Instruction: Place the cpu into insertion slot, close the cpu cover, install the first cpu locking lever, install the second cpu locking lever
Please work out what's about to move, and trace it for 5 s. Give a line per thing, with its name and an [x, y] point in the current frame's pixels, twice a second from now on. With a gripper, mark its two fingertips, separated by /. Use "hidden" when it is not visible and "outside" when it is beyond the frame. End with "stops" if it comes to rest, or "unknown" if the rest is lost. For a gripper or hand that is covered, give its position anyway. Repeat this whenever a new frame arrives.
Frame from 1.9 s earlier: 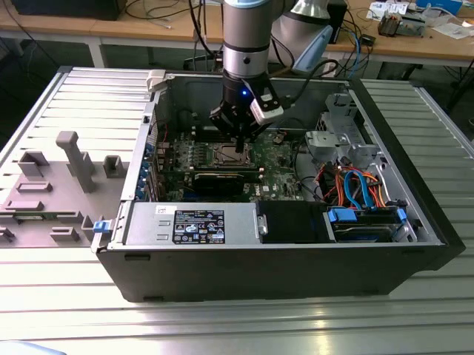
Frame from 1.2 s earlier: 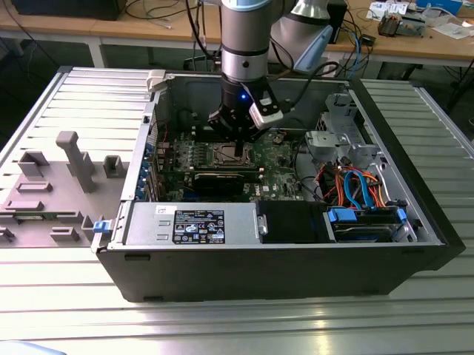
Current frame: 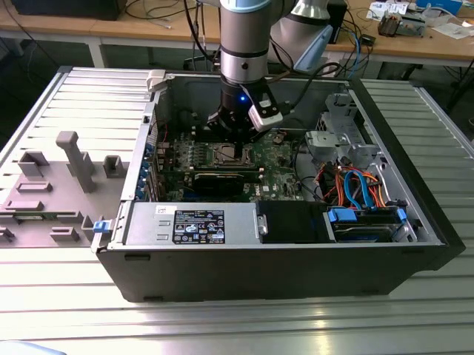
gripper: [238, 156]/[238, 156] [238, 156]/[238, 156] [237, 156]/[237, 156] [237, 157]/[236, 157] [236, 158]/[236, 158] [235, 158]/[234, 158] [235, 158]/[234, 158] [235, 158]/[235, 158] [234, 159]/[234, 159] [231, 160]/[231, 160] [227, 160]/[226, 160]

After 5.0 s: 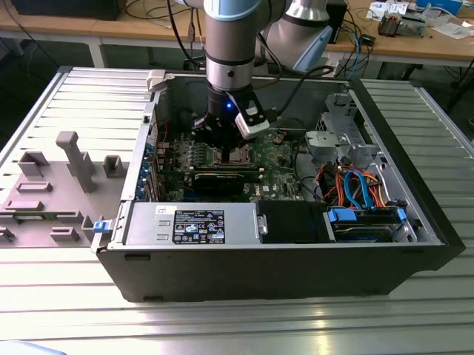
gripper: [227, 160]/[226, 160] [222, 161]/[221, 161] [217, 162]/[217, 162] stops

